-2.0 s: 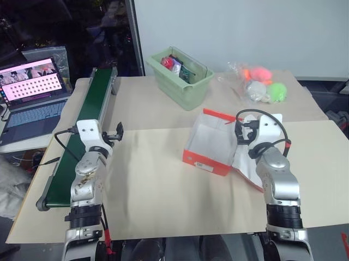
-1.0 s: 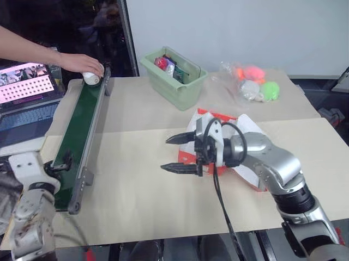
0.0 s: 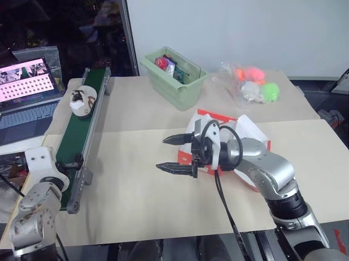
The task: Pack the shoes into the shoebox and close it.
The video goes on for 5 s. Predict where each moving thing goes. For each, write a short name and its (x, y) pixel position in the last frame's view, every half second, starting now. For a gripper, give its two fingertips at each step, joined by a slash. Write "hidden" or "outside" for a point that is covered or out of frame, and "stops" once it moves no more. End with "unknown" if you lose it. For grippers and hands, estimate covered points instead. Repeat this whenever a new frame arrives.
white sneaker with brown logo: (83, 101) (76, 120) (89, 119) (107, 114) (137, 110) (170, 105) (171, 96) (176, 84) (219, 85) (217, 113) (212, 133)
red shoebox with hinged lid: (208, 142) (208, 142) (208, 142) (208, 142) (206, 141) (203, 140) stops
left gripper: (43, 156)/(80, 152) (42, 154)/(80, 151) (61, 143)/(94, 142) (85, 128)/(112, 132) (118, 118)/(141, 126) (148, 113)/(172, 122) (149, 110)/(173, 121) (155, 110)/(178, 123) (155, 127)/(173, 143) (165, 133)/(180, 154) (169, 133)/(182, 155)
right gripper: (162, 141)/(155, 165) (166, 146)/(159, 170) (166, 138)/(160, 153) (165, 129)/(161, 131) (166, 119)/(163, 114) (167, 110)/(164, 101) (171, 106)/(169, 100) (176, 95)/(174, 88) (215, 91)/(215, 87) (216, 108)/(214, 112) (213, 125)/(211, 133)

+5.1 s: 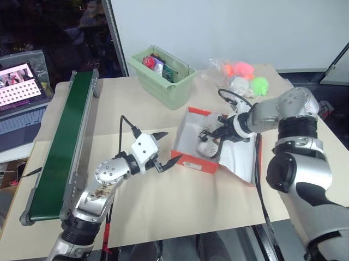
white sneaker with brown logo: (212, 135) (215, 142) (211, 143) (207, 145) (209, 145) stops
white sneaker with brown logo: hidden hidden hidden hidden (74, 72) (77, 86) (71, 102) (63, 120) (58, 137) (59, 145) (62, 142)
red shoebox with hinged lid: (201, 140) (210, 138) (205, 139) (200, 141) (202, 142) stops
left gripper: (169, 133)/(183, 155) (169, 132)/(184, 154) (136, 123)/(160, 136) (92, 111)/(128, 111) (55, 132)/(93, 128) (48, 137)/(85, 134) (46, 140)/(83, 137) (35, 141)/(72, 138) (38, 148)/(71, 146) (44, 146)/(67, 151) (51, 142)/(67, 147)
right gripper: (213, 127)/(210, 135) (210, 136)/(204, 137) (199, 125)/(190, 133) (188, 108)/(173, 129) (183, 129)/(169, 147) (176, 135)/(164, 155) (174, 144)/(165, 166) (175, 144)/(165, 166) (177, 142)/(166, 163) (181, 137)/(169, 157) (183, 131)/(170, 149)

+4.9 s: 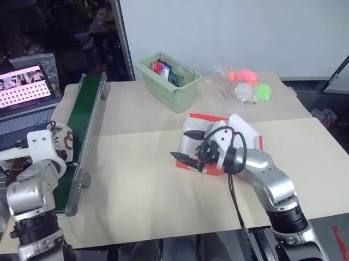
white sneaker with brown logo: (211, 147) (210, 146) (210, 146) (207, 146) (206, 145) (206, 145) (202, 146) (203, 146) stops
white sneaker with brown logo: (59, 145) (83, 119) (153, 105) (164, 108) (161, 104) (166, 102) (184, 99) (194, 121) (181, 129) (186, 128) (188, 123)
red shoebox with hinged lid: (204, 144) (203, 143) (203, 142) (200, 142) (198, 141) (200, 142) (195, 141) (197, 141) stops
left gripper: (47, 145)/(64, 150) (74, 126)/(87, 128) (145, 117)/(155, 115) (158, 120)/(165, 117) (156, 116)/(163, 114) (156, 116)/(168, 118) (155, 129)/(168, 135) (157, 152)/(167, 161) (155, 148)/(165, 159) stops
right gripper: (183, 133)/(170, 153) (186, 120)/(172, 127) (169, 122)/(166, 119) (167, 119)/(164, 114) (165, 116)/(162, 110) (170, 114)/(168, 109) (186, 111)/(184, 105) (200, 123)/(197, 121) (187, 130)/(183, 129) (192, 130)/(189, 128) (193, 126)/(190, 123)

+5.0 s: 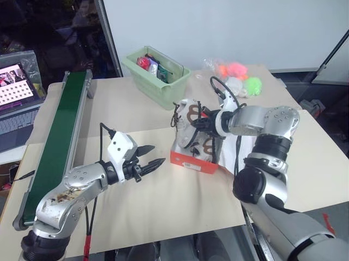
white sneaker with brown logo: (206, 146) (206, 146) (207, 147) (208, 147) (209, 148) (210, 147) (214, 148) (212, 147) (212, 147) stops
white sneaker with brown logo: (188, 123) (193, 125) (192, 136) (191, 138) (191, 140) (193, 140) (196, 141) (195, 141) stops
red shoebox with hinged lid: (199, 141) (199, 141) (200, 141) (200, 142) (200, 143) (202, 144) (205, 145) (204, 144) (204, 144) (206, 143) (203, 142)
left gripper: (155, 146)/(166, 158) (155, 147)/(165, 159) (155, 148)/(165, 161) (155, 149)/(166, 161) (155, 148)/(167, 161) (162, 144)/(172, 156) (166, 146)/(175, 159) (172, 147)/(179, 162) (175, 146)/(182, 162) (175, 143)/(182, 159) (167, 142)/(174, 157)
right gripper: (193, 126)/(190, 123) (197, 128)/(195, 126) (197, 141)/(195, 140) (194, 142)/(188, 139) (193, 139)/(186, 134) (208, 127)/(204, 123) (230, 159)/(227, 155) (234, 172)/(235, 172) (236, 173)/(239, 175) (247, 163)/(251, 164) (237, 145)/(240, 145)

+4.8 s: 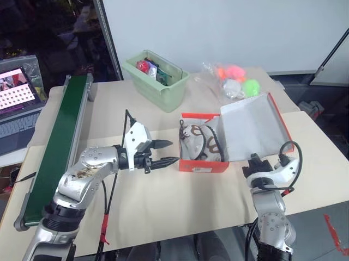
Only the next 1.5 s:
left gripper: (173, 143)/(180, 158) (158, 140)/(166, 154) stops
right gripper: (252, 154)/(256, 153) (214, 133)/(216, 133) (194, 137)/(195, 140) (185, 138)/(186, 142)

